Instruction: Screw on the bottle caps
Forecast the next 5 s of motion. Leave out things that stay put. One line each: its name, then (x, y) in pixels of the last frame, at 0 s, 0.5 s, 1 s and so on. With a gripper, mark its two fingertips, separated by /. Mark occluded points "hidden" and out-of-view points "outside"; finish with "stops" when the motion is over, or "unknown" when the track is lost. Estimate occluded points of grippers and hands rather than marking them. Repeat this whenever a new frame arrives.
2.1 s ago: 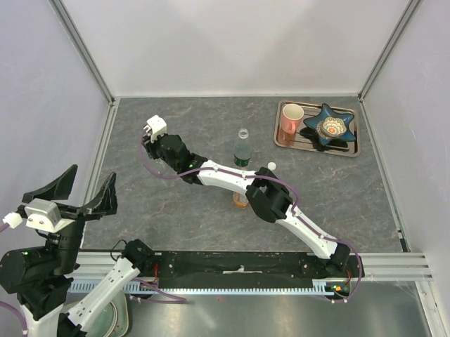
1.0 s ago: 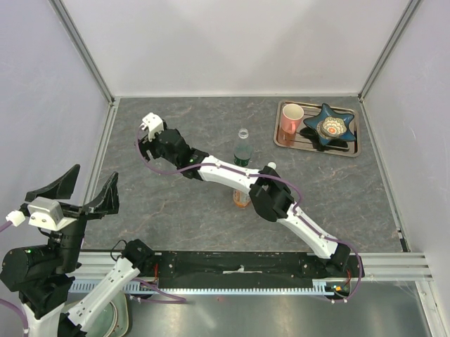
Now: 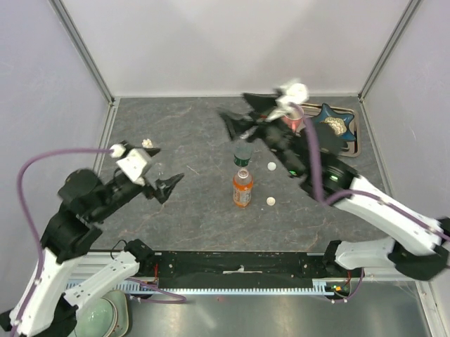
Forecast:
white bottle cap: (271, 201) (271, 201) hidden hidden (271, 201) (271, 201) (271, 201) (272, 200) (280, 194) (269, 136) (230, 152)
robot's left gripper: (162, 149)/(184, 173) (268, 157)/(272, 187) (277, 192)/(278, 206) (274, 195)/(276, 208) (270, 184)/(272, 196) (272, 187)/(274, 200) (270, 191)/(273, 203) (273, 197)/(273, 198) (275, 197)/(275, 197) (297, 138)/(297, 138) (230, 150)/(230, 150)
robot's right gripper: (219, 107)/(242, 94) (341, 123)/(365, 130) (379, 133)/(399, 143) (374, 136)/(397, 144) (358, 137)/(382, 142) (356, 137)/(380, 143) (356, 137)/(380, 143) (354, 138)/(378, 143) (354, 136)/(378, 141) (363, 119)/(396, 119) (267, 158)/(287, 122)

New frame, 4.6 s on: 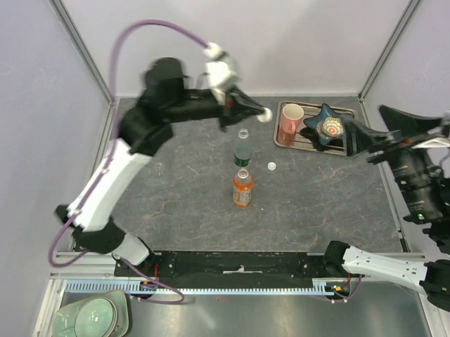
orange-labelled bottle: (242, 189) (242, 189) (242, 189) (242, 189) (242, 189) (242, 189) (242, 189) (242, 189) (242, 189) (243, 189) (238, 198)
white bottle cap: (264, 115) (229, 155) (227, 160) (229, 158) (230, 156) (231, 155) (246, 156) (277, 152) (292, 150) (291, 154) (303, 149)
robot's left gripper: (267, 112)/(267, 112) (231, 155)/(231, 155) (228, 156)/(228, 156) (231, 153)/(231, 153) (231, 152)/(231, 152) (232, 150)/(232, 150) (229, 132)/(228, 148) (228, 172)/(234, 192) (235, 165)/(244, 187) (244, 166)/(251, 182) (262, 175)/(264, 183)
robot's right gripper: (341, 113)/(376, 104) (252, 168)/(267, 128) (235, 172)/(243, 134) (227, 167)/(235, 136) (223, 165)/(229, 140) (225, 159)/(228, 144) (241, 160)/(245, 147) (273, 151)/(278, 140) (287, 152)/(293, 142) (282, 156)/(288, 147) (290, 154)/(296, 145)

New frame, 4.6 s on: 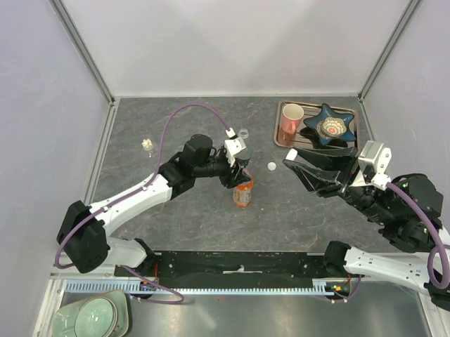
orange-labelled bottle: (243, 189) (237, 200) (232, 211) (230, 219) (230, 225) (230, 231) (230, 234) (230, 232) (229, 218) (212, 193) (201, 182)
white bottle cap: (291, 155) (306, 148) (320, 140) (318, 138) (309, 137) (303, 135) (294, 135) (293, 137) (285, 140) (260, 156) (242, 175)
robot's left gripper: (246, 168)/(251, 179) (269, 177)/(271, 185) (260, 207)/(261, 214) (258, 217)/(260, 226) (256, 211)/(260, 231) (240, 205)/(243, 230) (219, 221)/(222, 245) (219, 223)/(221, 244) (218, 218)/(220, 232) (199, 171)/(205, 189) (190, 180)/(193, 199)
robot's right gripper: (283, 157)/(290, 147) (292, 151)/(299, 143) (314, 139)/(323, 132) (308, 138)/(316, 131) (299, 137)/(307, 131) (296, 135)/(304, 129) (284, 137)/(292, 130) (284, 138)/(291, 132) (280, 142)/(287, 135) (260, 152)/(265, 142) (237, 184)/(238, 174)

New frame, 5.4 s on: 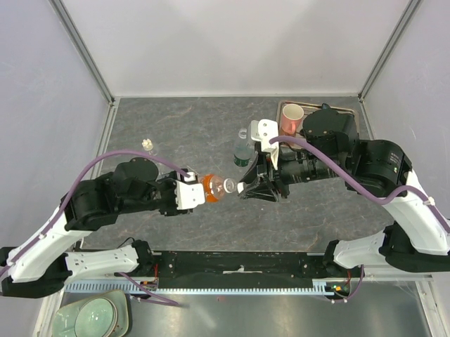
orange-labelled bottle: (203, 190) (207, 190) (207, 191) (206, 193) (206, 191) (205, 189) (204, 186) (200, 181) (197, 175) (199, 174) (205, 178)
white bottle cap: (240, 187) (240, 185) (241, 177) (238, 182) (236, 183) (234, 183) (230, 179) (224, 172) (217, 165) (214, 161) (214, 161)
robot's left gripper: (193, 184)/(195, 202) (196, 184)/(198, 203) (197, 185)/(199, 204) (195, 187)/(197, 205) (195, 188)/(196, 206) (195, 184)/(198, 202) (193, 180)/(196, 198) (186, 176)/(191, 194) (180, 168)/(187, 185) (183, 169)/(190, 186) (204, 179)/(211, 195)
robot's right gripper: (240, 193)/(240, 183) (238, 192)/(239, 182) (240, 182)/(242, 172) (236, 189)/(237, 179) (237, 196)/(237, 186) (236, 189)/(237, 179) (231, 183)/(233, 173) (221, 177)/(224, 169) (216, 164)/(222, 159) (213, 159)/(219, 155) (208, 160)/(216, 155)

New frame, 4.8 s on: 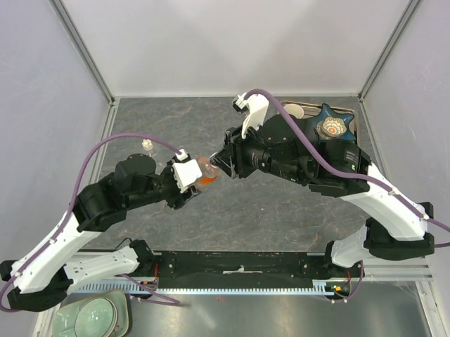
orange-labelled bottle: (202, 176) (209, 182) (210, 183) (208, 183) (203, 181) (203, 181) (203, 180) (202, 178) stops
white bottle cap: (214, 161) hidden hidden hidden (192, 160) (193, 159) (194, 157) (192, 155) (190, 154) (188, 153) (188, 151)
robot's left gripper: (195, 175)/(202, 192) (210, 178)/(217, 194) (215, 176)/(222, 192) (219, 175)/(225, 193) (215, 173)/(222, 191) (215, 173)/(222, 191) (215, 173)/(222, 191) (215, 171)/(221, 188) stops
robot's right gripper: (210, 161)/(218, 155) (208, 156)/(216, 151) (200, 157)/(209, 149) (187, 156)/(206, 141) (182, 166)/(203, 142) (181, 169)/(195, 148) (185, 171)/(202, 143) (205, 179)/(218, 147) (188, 163)/(206, 137) (183, 150)/(201, 132) (180, 155)/(192, 141)

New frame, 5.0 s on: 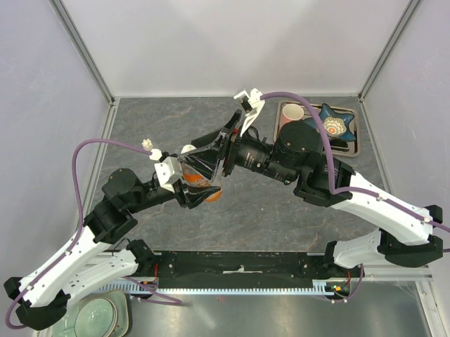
orange-labelled bottle: (200, 176) (200, 174) (200, 173) (199, 173) (198, 173) (198, 173) (200, 174) (204, 184) (205, 192) (203, 194) (204, 197)
white bottle cap: (188, 151) (188, 148) (187, 147) (186, 147) (185, 148) (186, 148) (189, 145) (196, 156) (196, 165) (195, 170) (200, 173)
robot's left gripper: (214, 169)/(221, 186) (212, 168)/(220, 184) (212, 168)/(219, 184) (211, 167)/(219, 184) (211, 167)/(218, 184) (210, 168)/(218, 184) (212, 174)/(219, 189) (217, 184)/(221, 200) (218, 191)/(220, 209) stops
robot's right gripper: (180, 156)/(192, 142) (180, 157)/(190, 145) (179, 155)/(190, 143) (180, 154)/(189, 143) (181, 152)/(188, 144) (182, 151)/(188, 145) (187, 145)/(192, 138) (195, 162)/(199, 153) (194, 170)/(198, 160) (194, 175)/(197, 165) (199, 179)/(201, 169)

